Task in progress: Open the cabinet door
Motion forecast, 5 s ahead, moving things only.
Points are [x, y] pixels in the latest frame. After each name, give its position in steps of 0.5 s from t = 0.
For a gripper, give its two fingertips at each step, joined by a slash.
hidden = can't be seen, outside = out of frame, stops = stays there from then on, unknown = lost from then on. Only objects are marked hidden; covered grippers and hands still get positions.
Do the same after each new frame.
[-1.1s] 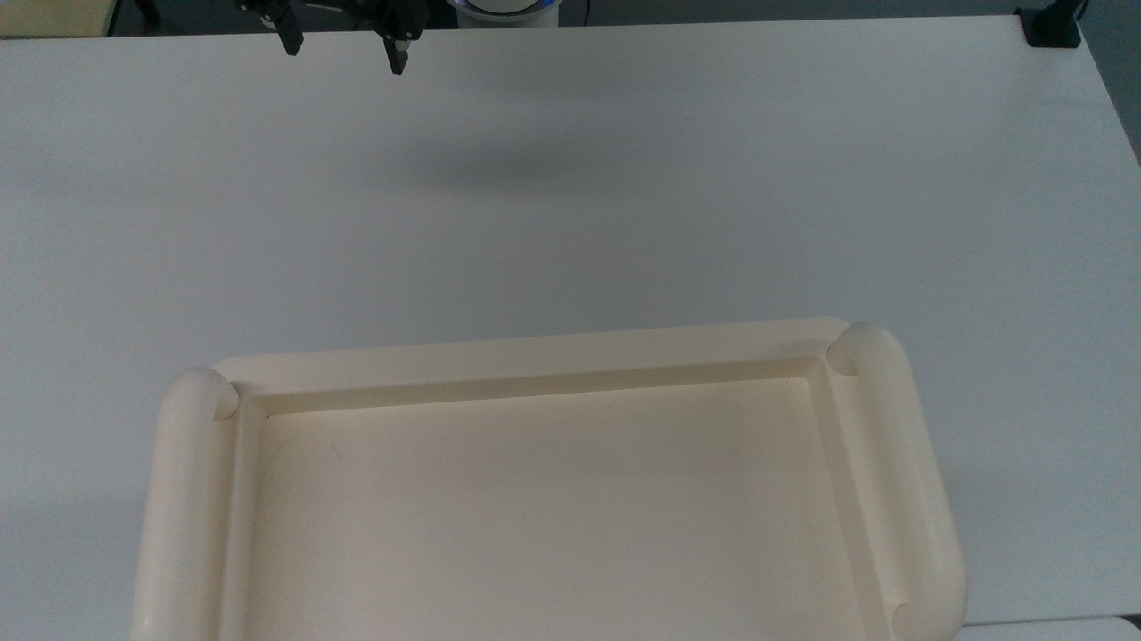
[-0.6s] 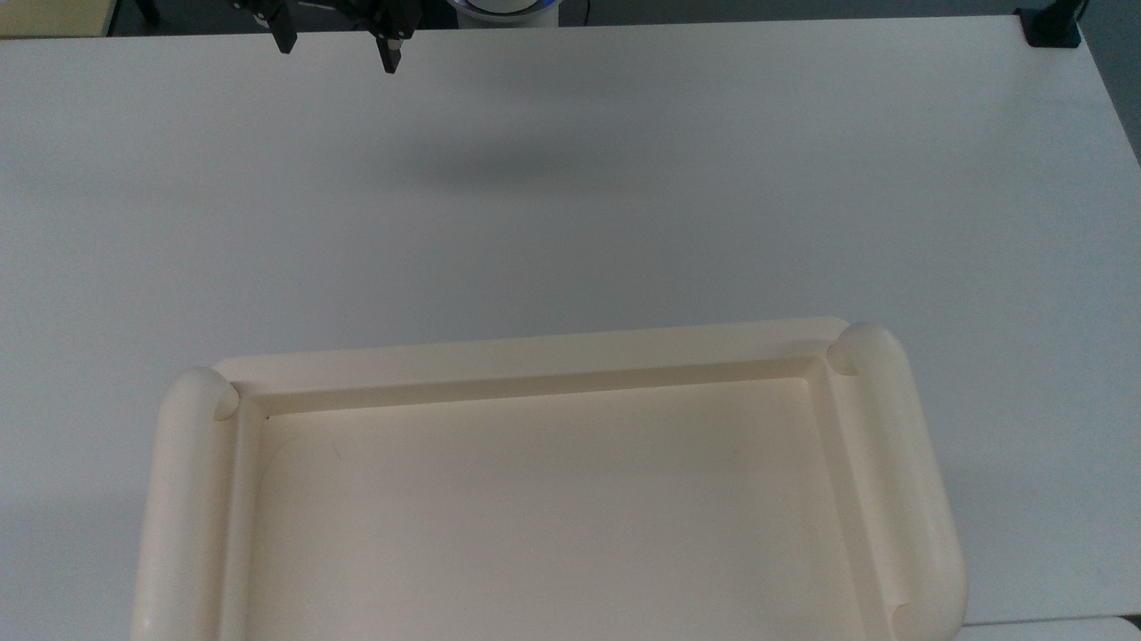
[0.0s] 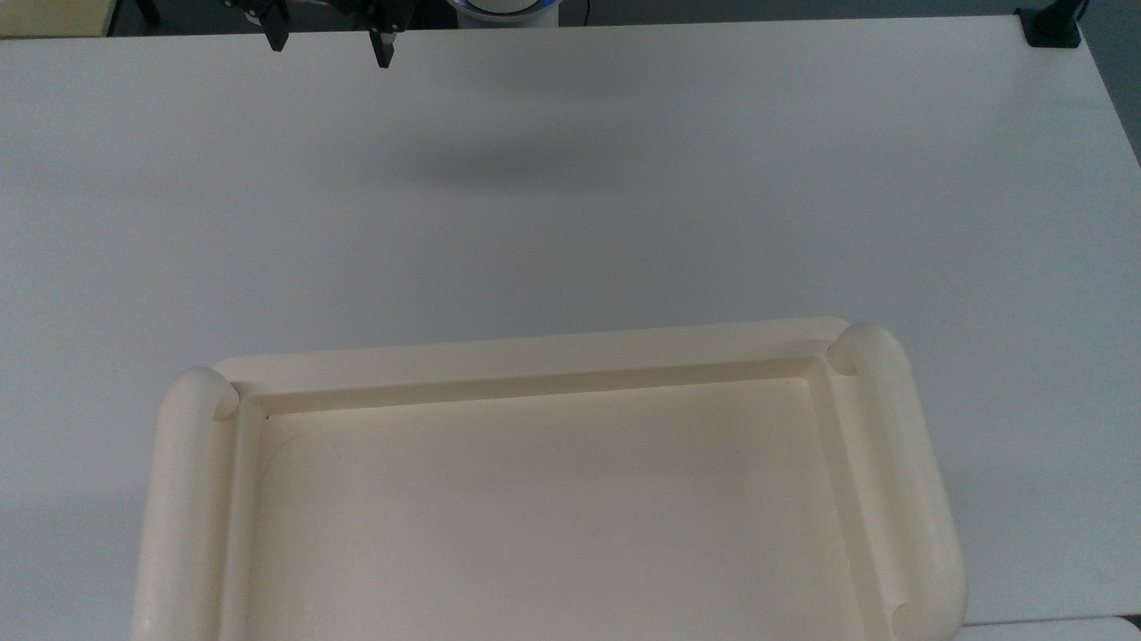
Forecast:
gripper: [295, 52]/[390, 67] [323, 105]/[426, 114] [433, 191]/[552, 185] [559, 289]/[686, 280] [596, 327]/[714, 319] [617, 359]/[730, 355] [653, 378]/[742, 376] [693, 382]/[731, 382] [689, 388]/[726, 387] [694, 394]/[726, 394] [701, 394]/[721, 394]

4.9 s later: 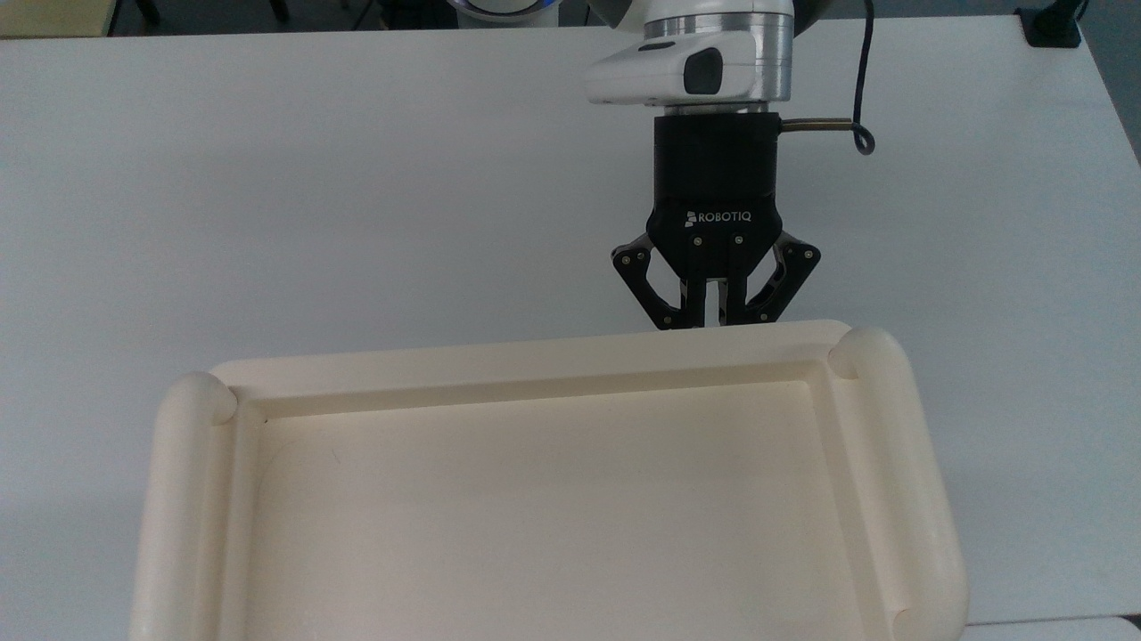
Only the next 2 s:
cream cabinet door: hidden hidden [505, 361] [362, 284] [238, 293]
cream plastic cabinet: [547, 516] [545, 513] [535, 511] [496, 511] [496, 511]
gripper: [701, 395]/[722, 394] [697, 385]/[717, 385] [661, 309]/[680, 308] [397, 128]/[442, 130] [358, 95]/[460, 103]

